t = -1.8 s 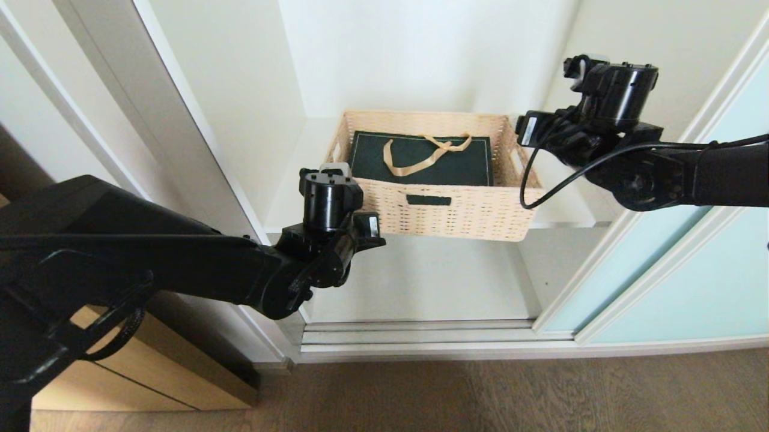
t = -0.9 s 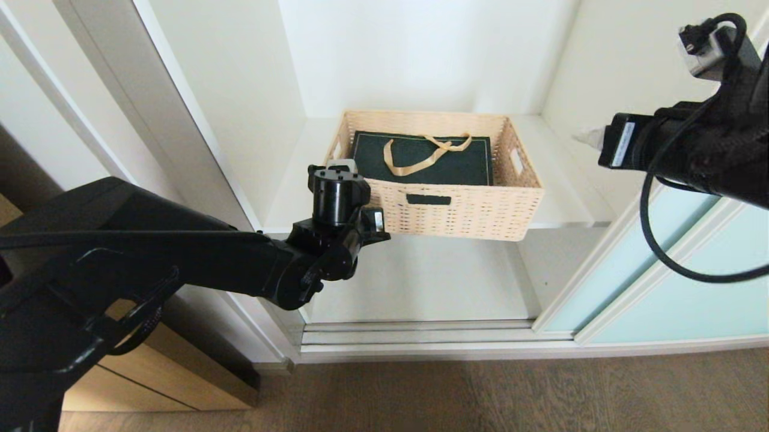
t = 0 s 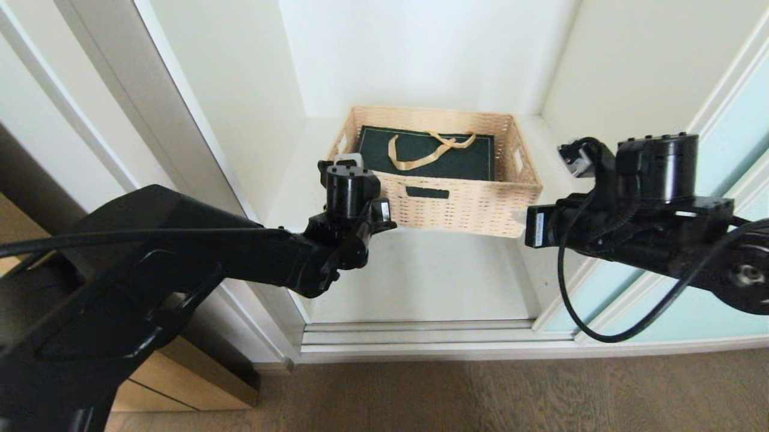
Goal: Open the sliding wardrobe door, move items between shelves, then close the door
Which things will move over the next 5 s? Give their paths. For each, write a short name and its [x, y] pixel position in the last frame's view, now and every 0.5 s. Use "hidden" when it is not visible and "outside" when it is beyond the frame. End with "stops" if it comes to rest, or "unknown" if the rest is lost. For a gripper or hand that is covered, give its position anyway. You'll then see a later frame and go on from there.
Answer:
robot's left gripper: [357, 203] [356, 200] [352, 198] [335, 192] [277, 197] [206, 201] [131, 222] outside outside outside outside
robot's right gripper: [530, 215] [515, 206] [512, 194] [524, 194] [614, 201] [762, 255] outside outside stops

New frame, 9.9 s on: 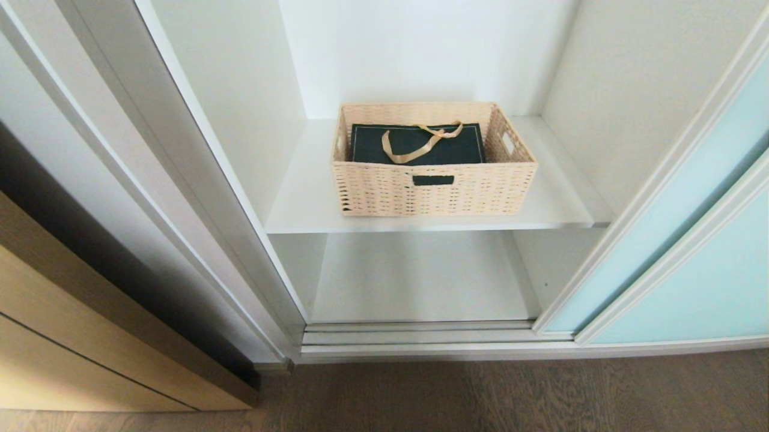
light blue sliding door: [703, 274] [703, 274] [703, 274] [703, 274] [703, 274] [703, 274] [702, 273] [699, 266] [692, 248] [684, 230] [676, 215]
robot's right gripper: outside outside outside outside outside outside outside outside outside [746, 125] [754, 127]

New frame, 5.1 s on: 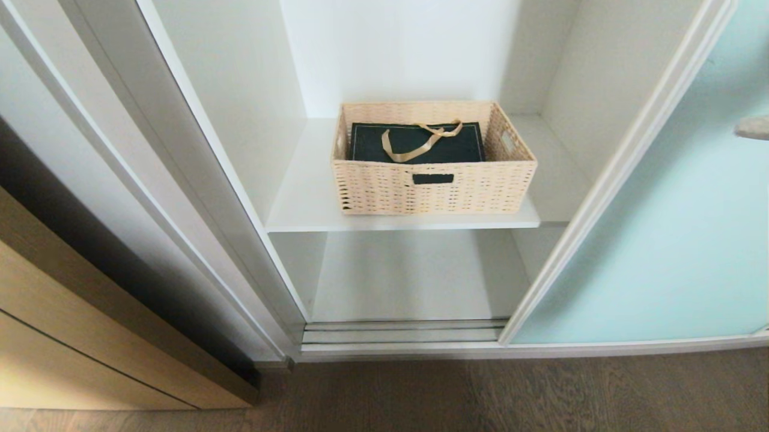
light blue sliding door: [674, 211] [670, 207] [669, 206] [669, 206] [665, 204] [647, 192] [622, 178] [601, 172] [585, 168] [573, 166] [567, 165]
robot's right gripper: [767, 129] [745, 124] [697, 125] [673, 122] [647, 126] [605, 132] [559, 135] [597, 130] outside outside outside

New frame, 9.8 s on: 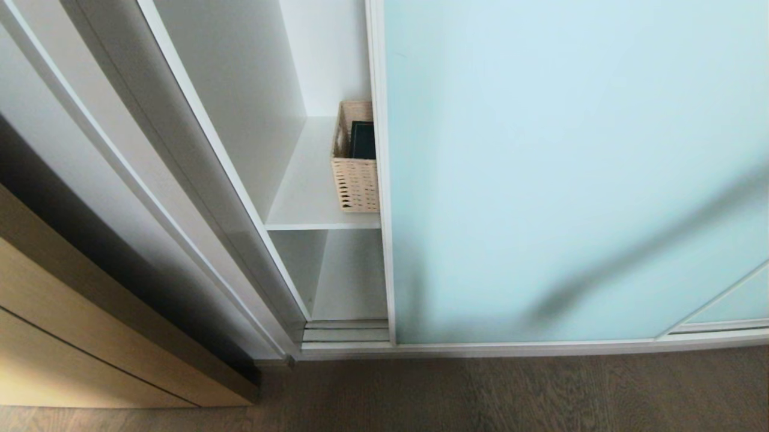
light blue sliding door: [566, 164] [566, 164] [566, 164] [560, 163] [549, 162] [539, 160] [517, 155] [495, 151] [479, 148] [472, 147] [471, 146]

